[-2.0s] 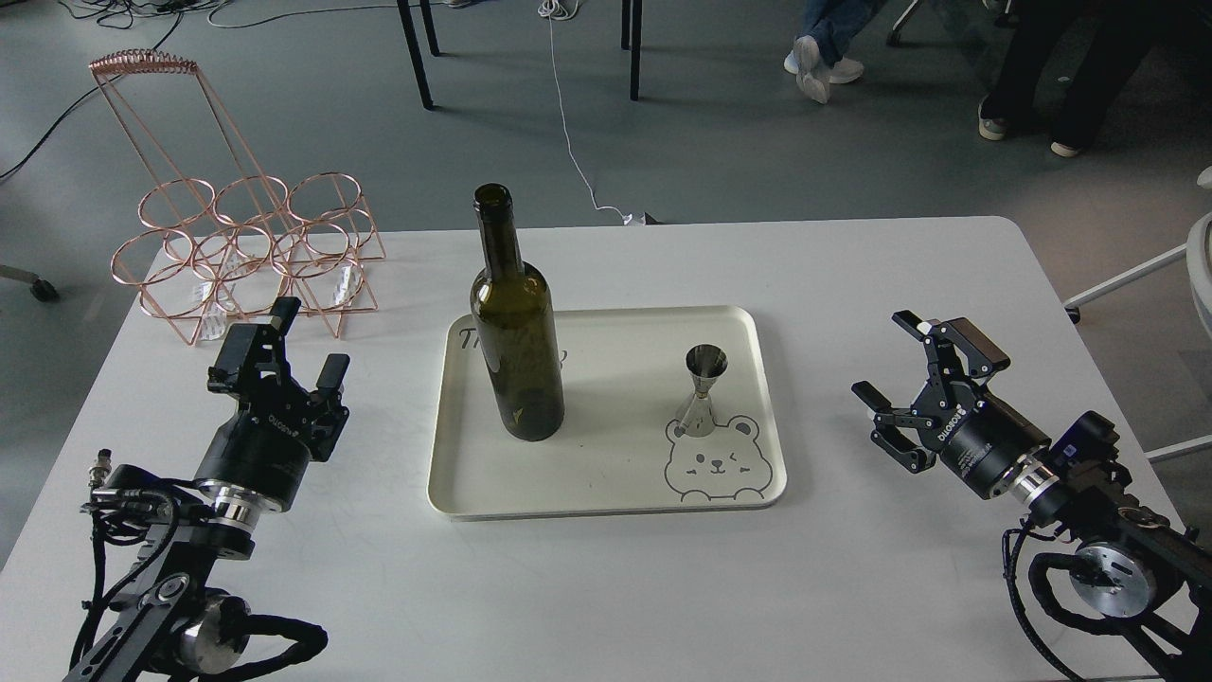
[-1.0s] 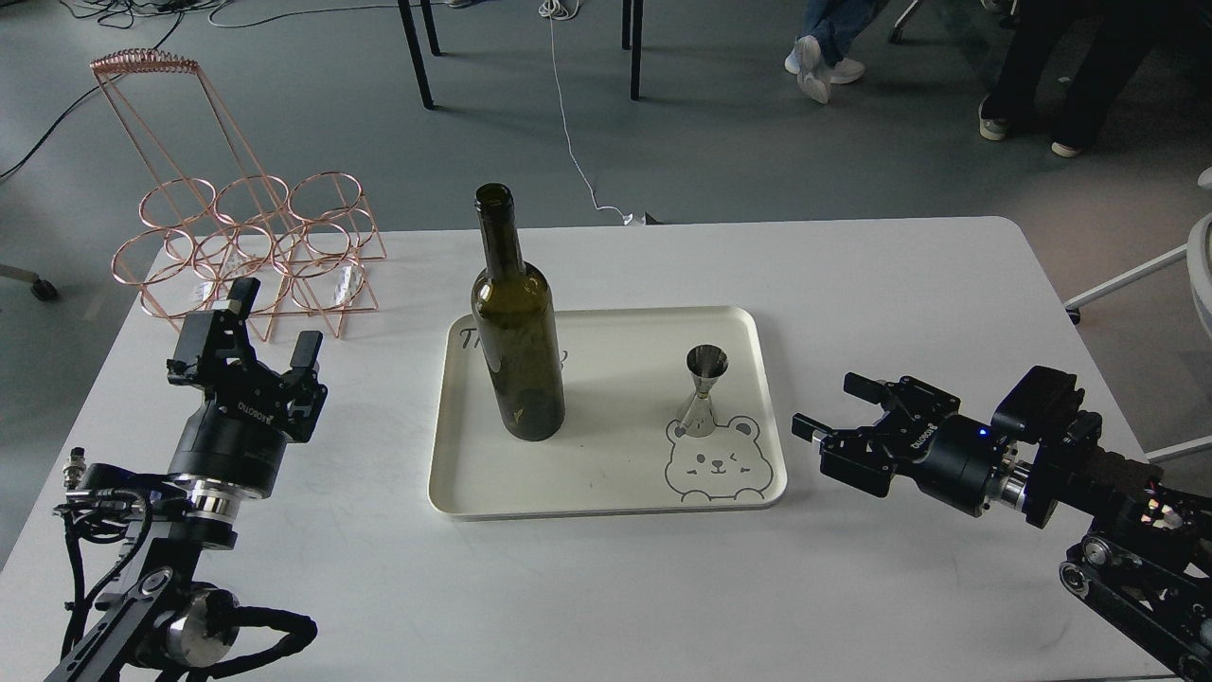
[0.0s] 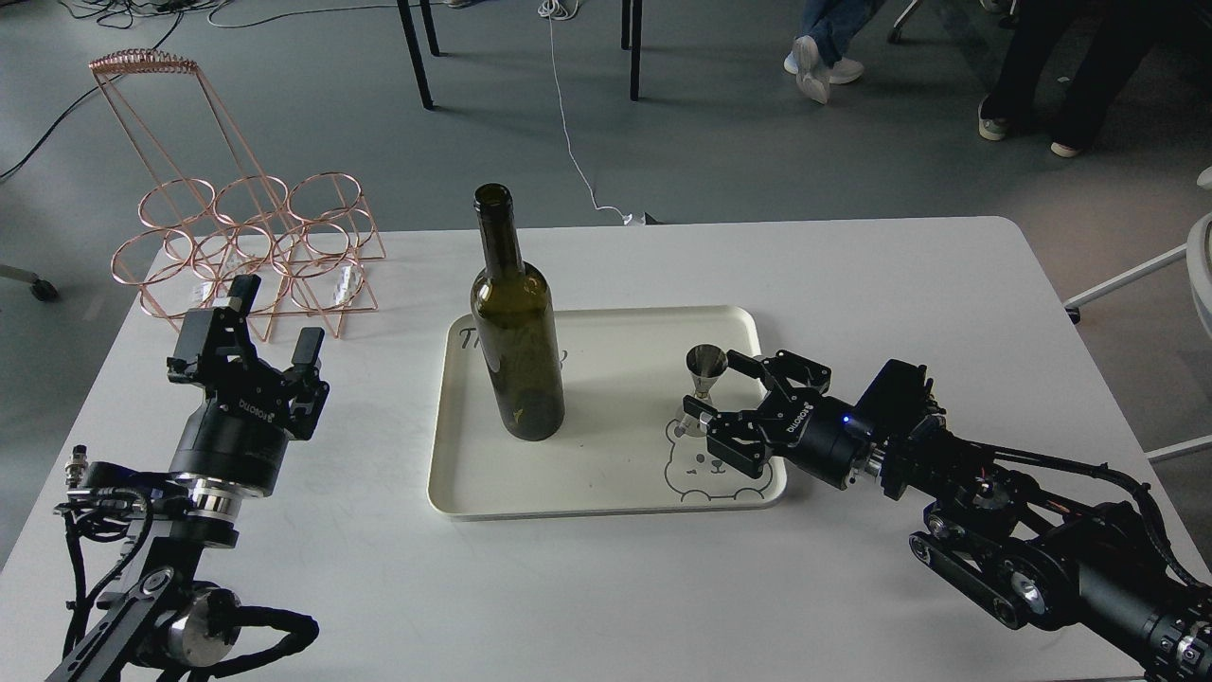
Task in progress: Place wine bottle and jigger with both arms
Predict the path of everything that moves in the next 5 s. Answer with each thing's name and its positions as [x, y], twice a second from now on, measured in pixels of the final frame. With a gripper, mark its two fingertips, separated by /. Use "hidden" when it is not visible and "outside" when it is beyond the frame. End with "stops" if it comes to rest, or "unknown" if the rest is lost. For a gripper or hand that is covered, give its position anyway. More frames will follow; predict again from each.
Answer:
steel jigger: [701, 390] [701, 390] [703, 362] [809, 289] [893, 327] [921, 352] [916, 360] stops
robot's left gripper: [246, 275]/[311, 322] [244, 266]/[311, 313] [241, 264]/[310, 310] [243, 264]/[312, 311] [245, 265]/[315, 311] [244, 264]/[314, 311] [244, 264]/[314, 311] [244, 263]/[314, 310] [244, 258]/[315, 305] [237, 251]/[309, 298] [245, 220]/[281, 267]
robot's right gripper: [687, 400]/[722, 362] [677, 386]/[696, 366] [675, 347]/[686, 336] [793, 267]/[807, 257] [890, 299]/[905, 294] [900, 332]/[916, 328] [886, 340]/[932, 329] [924, 353]/[985, 333] [933, 394]/[987, 366] [918, 113]/[916, 159] [843, 157]/[797, 231]

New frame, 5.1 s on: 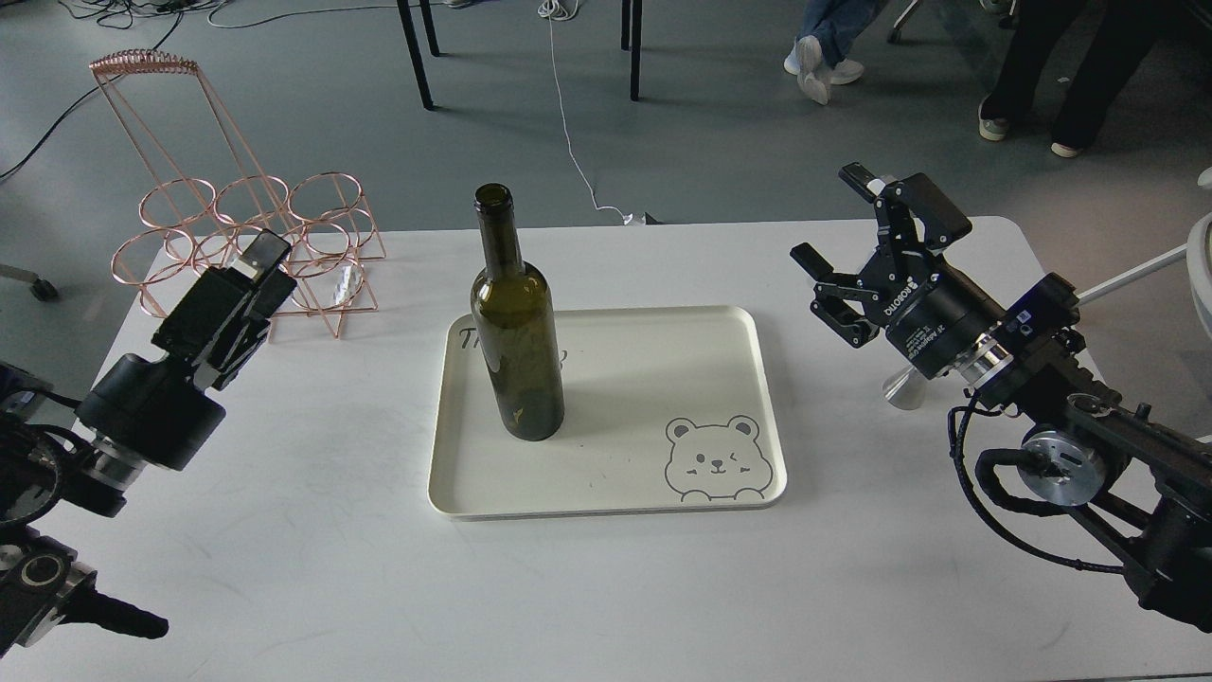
dark green wine bottle: [517, 330] [517, 330] [517, 330] [517, 330] [487, 291] [429, 218] [371, 145] [293, 109] [281, 123] [272, 131] [256, 130]
robot's left gripper: [276, 236]/[287, 271] [416, 237]/[360, 190] [521, 255]/[469, 201] [553, 246]/[512, 206] [556, 224]/[541, 209] [559, 174]/[547, 161] outside outside outside outside outside
robot's right gripper: [846, 168]/[800, 241] [853, 194]/[808, 265] [863, 200]/[817, 269] [863, 204]/[817, 273] [864, 209]/[817, 277] [863, 209]/[817, 277] [862, 217]/[818, 284] stops

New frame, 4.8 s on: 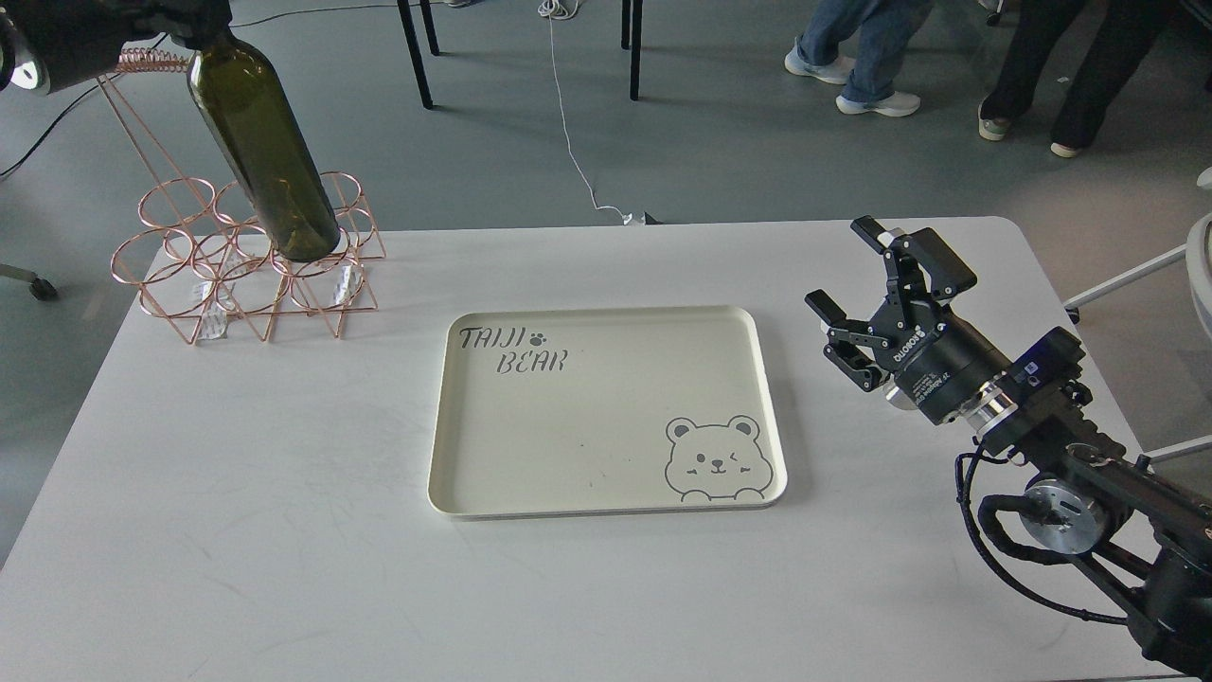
dark green wine bottle: [258, 127] [254, 136] [254, 138] [256, 142] [262, 146] [272, 155] [279, 165] [286, 175] [289, 181] [293, 186] [295, 190]
robot's left gripper: outside outside outside outside outside outside [267, 9]/[252, 5] [280, 23]/[253, 16] [286, 35]/[251, 27] [300, 53]/[237, 39] [280, 38]/[276, 37]

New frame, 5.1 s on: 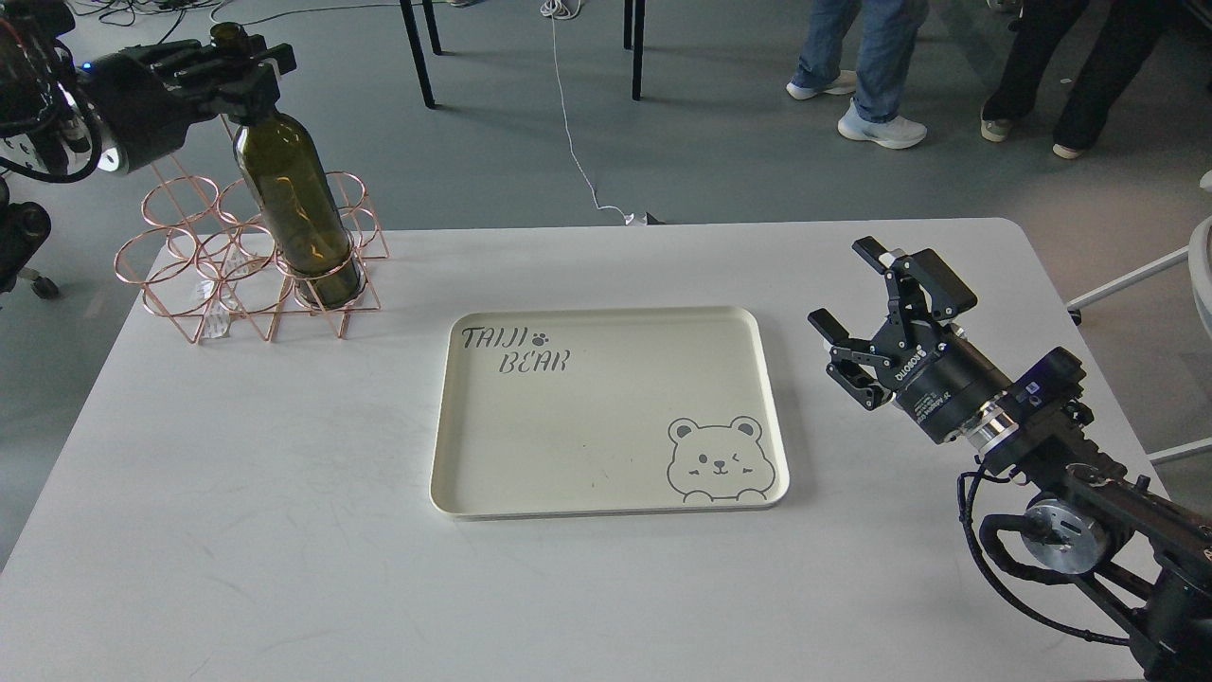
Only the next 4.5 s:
dark green wine bottle: [295, 191] [297, 195] [297, 195] [297, 190] [298, 205] [295, 215] stops
robot's left gripper: [280, 47]/[278, 46] [285, 53]/[282, 52] [305, 58]/[261, 48] [287, 41]/[282, 40] [282, 68]/[281, 68] [264, 75]/[261, 75] [272, 74]/[235, 71] [285, 52]/[222, 45] outside [293, 2]/[340, 79]
robot's right gripper: [861, 240]/[818, 306] [861, 240]/[818, 306] [856, 241]/[814, 307] [856, 246]/[813, 311] [856, 247]/[813, 312] [849, 248]/[808, 314] [846, 249]/[805, 314] [846, 249]/[805, 314] [862, 214]/[811, 280] [879, 209]/[827, 272]

